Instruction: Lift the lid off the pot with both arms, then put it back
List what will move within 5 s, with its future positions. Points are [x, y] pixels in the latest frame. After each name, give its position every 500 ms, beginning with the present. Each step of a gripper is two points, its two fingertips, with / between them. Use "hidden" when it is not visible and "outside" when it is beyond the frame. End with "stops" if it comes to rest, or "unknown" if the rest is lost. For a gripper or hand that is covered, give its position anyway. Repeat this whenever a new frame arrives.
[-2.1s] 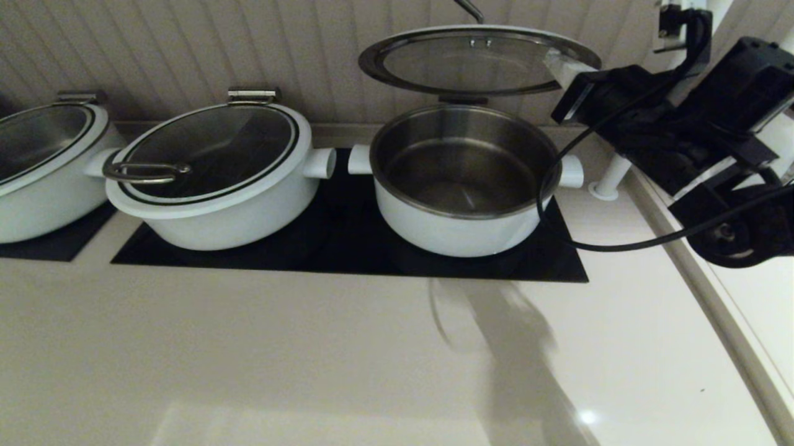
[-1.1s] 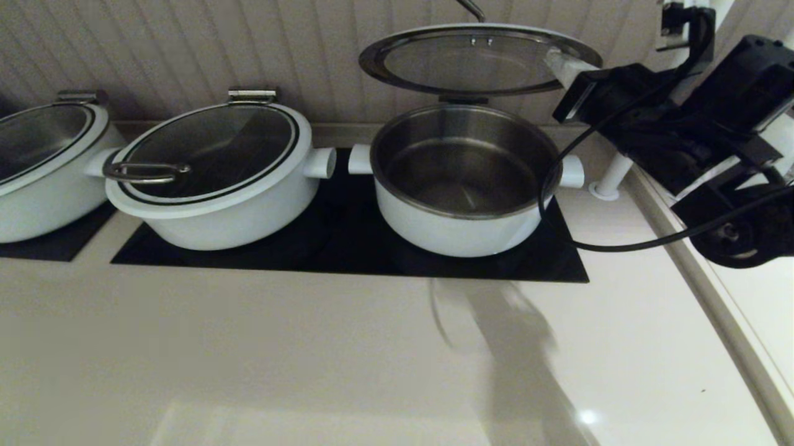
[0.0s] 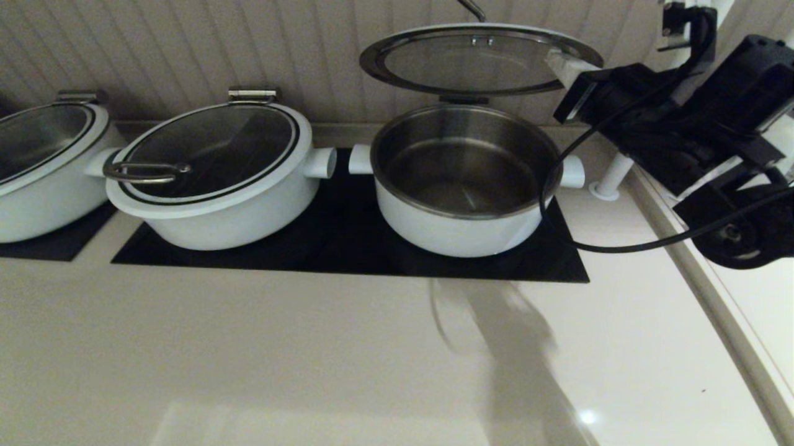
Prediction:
hinged glass pot lid: [480, 59] [480, 59] [480, 59] [480, 59] [485, 46] [490, 33] [499, 19] [507, 9] [512, 7] [514, 9] [521, 14]
white pot with steel interior: [465, 181] [465, 181] [465, 181] [465, 181] [468, 182] [471, 183] [476, 186] [480, 189] [482, 192] [484, 193] [489, 196]
right gripper: [546, 59]/[552, 50] [546, 59]/[552, 50] [546, 59]/[552, 49] [546, 57]/[553, 47] [552, 43]/[559, 33] [559, 28]/[566, 18] [566, 8]/[574, 5] [572, 0]/[580, 0] [575, 0]/[583, 0] [579, 0]/[587, 0] [591, 0]/[599, 0]

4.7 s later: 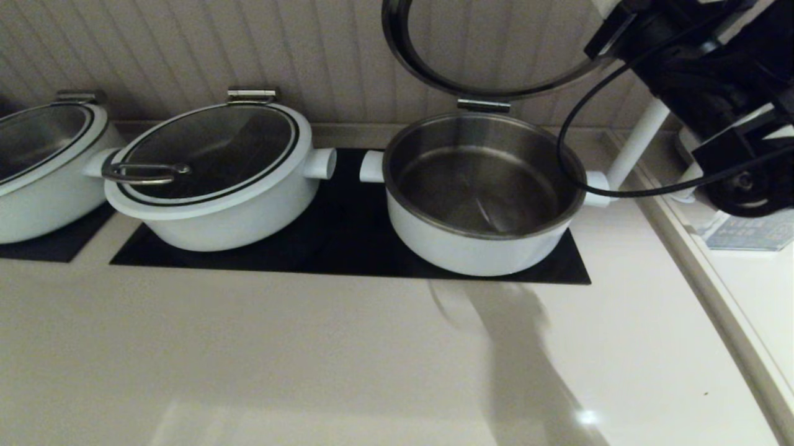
right gripper: [581, 0]/[588, 0] [596, 1]/[604, 0] [610, 10]/[618, 0] [611, 2]/[619, 0] [616, 0]/[624, 0] [623, 1]/[630, 0] [629, 1]/[637, 0] [655, 29]/[663, 18] [705, 56]/[715, 45] outside outside

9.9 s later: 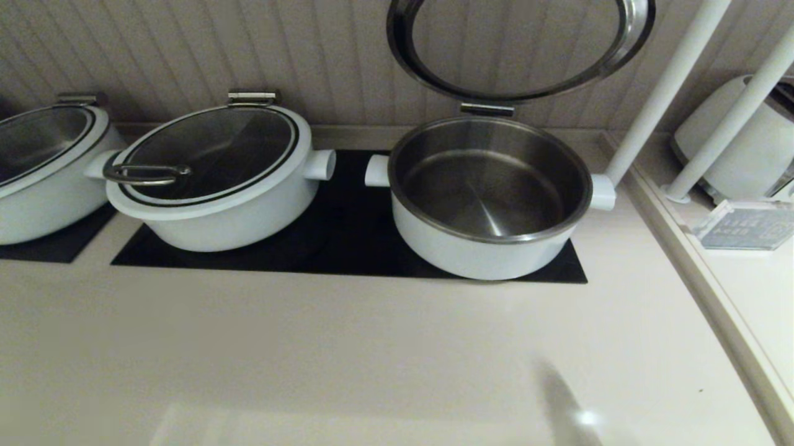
hinged glass pot lid: [521, 17] [521, 17] [521, 17] [521, 17] [521, 17] [521, 17] [521, 17] [520, 29] [518, 45] [515, 65] [511, 88]
right gripper: outside outside outside outside outside [659, 0]/[665, 0] [643, 0]/[648, 0] [633, 9]/[637, 5] [626, 22]/[629, 13] [622, 51]/[625, 39] [614, 90]/[618, 78]

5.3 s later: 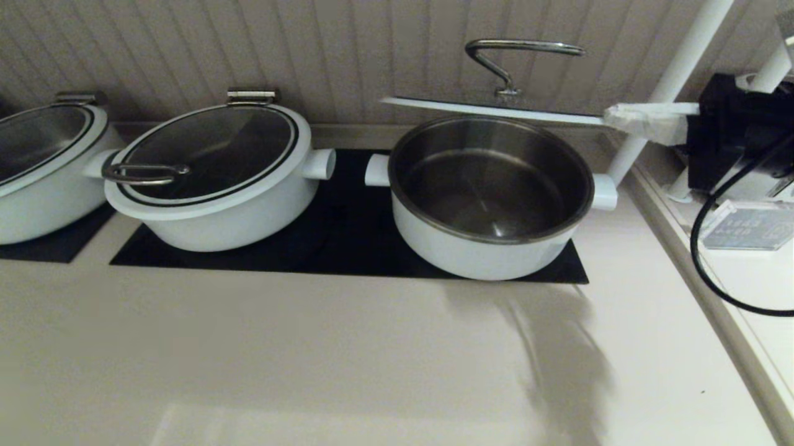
hinged glass pot lid: [507, 105] [506, 109] [506, 109] [506, 109] [504, 117] [500, 134] [496, 146] [493, 159] [489, 172] stops
right gripper: [603, 119]/[608, 108] [602, 157]/[607, 145] [602, 131]/[607, 119] [603, 100]/[608, 88] [585, 116]/[589, 104] [581, 140]/[585, 129] [579, 164]/[583, 153] [571, 188]/[575, 178] [563, 212]/[567, 202] [576, 204]/[581, 194] [659, 187]/[666, 177]

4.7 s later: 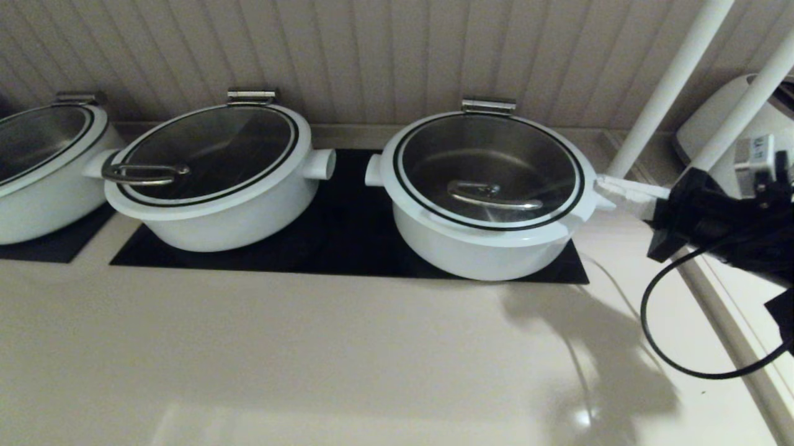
right gripper: [593, 186]/[598, 176] [717, 188]/[725, 177] [778, 276]/[785, 266] outside outside outside outside outside outside outside outside

